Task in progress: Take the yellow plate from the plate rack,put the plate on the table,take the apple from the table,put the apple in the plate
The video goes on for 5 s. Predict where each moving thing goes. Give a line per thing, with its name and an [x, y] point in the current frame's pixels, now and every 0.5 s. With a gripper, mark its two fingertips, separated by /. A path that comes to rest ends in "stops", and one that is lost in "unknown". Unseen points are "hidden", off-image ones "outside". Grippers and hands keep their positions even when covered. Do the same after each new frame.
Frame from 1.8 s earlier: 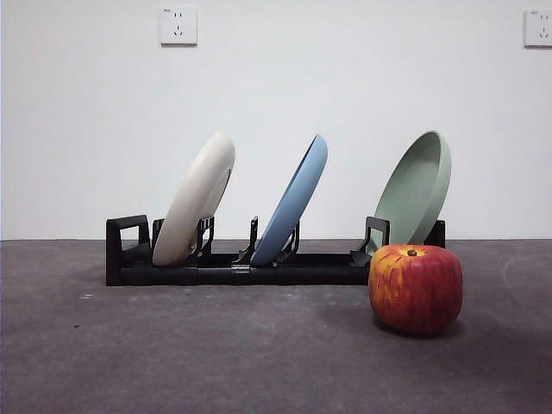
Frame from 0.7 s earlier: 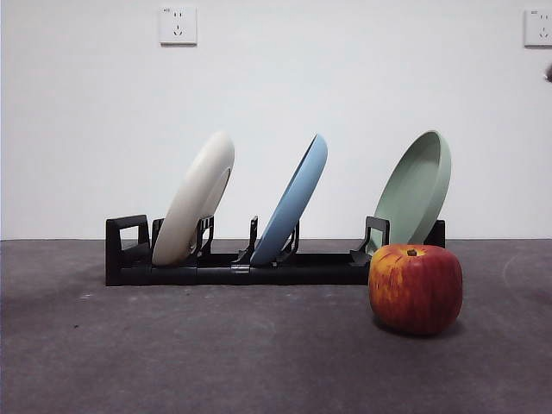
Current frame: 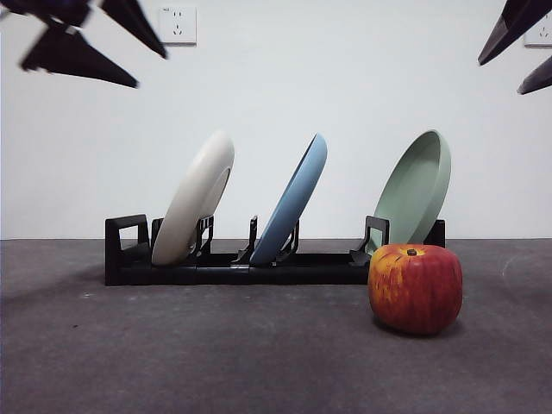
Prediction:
pale cream-yellow plate: [193, 198] [193, 198] [194, 197] [137, 7] [94, 1] [105, 80] [187, 257] [204, 312] [204, 317] stops
left gripper: [166, 57]/[138, 85] [233, 134]/[200, 152] [227, 141]/[217, 142] outside outside outside [266, 247]/[260, 240] [286, 314]/[279, 306] outside outside outside
right gripper: [480, 64]/[519, 92] [480, 64]/[519, 92] [480, 64]/[519, 92] [480, 65]/[518, 92] [481, 65]/[519, 93] [481, 65]/[520, 93] [481, 65]/[519, 92] [455, 68]/[506, 97] [391, 104]/[469, 131] [366, 243]/[448, 242] [377, 300]/[456, 283]

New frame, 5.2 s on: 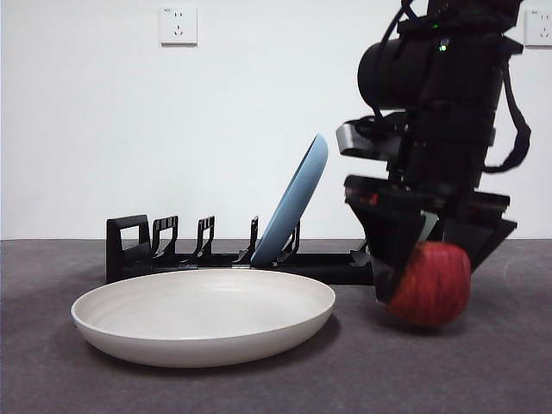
red apple: [425, 284] [278, 207] [223, 266] [226, 278] [223, 284] stops
left gripper: outside outside outside outside outside outside outside outside outside [47, 51]/[42, 61] [46, 61]/[40, 72]
right gripper: [382, 302]/[459, 278] [234, 222]/[312, 211] [180, 287]/[261, 265] [183, 300]/[264, 276] [170, 303]/[267, 290] [179, 264]/[270, 259] [224, 113]/[299, 133] [280, 0]/[353, 36] outside [518, 57]/[521, 65] [518, 56]/[522, 65]

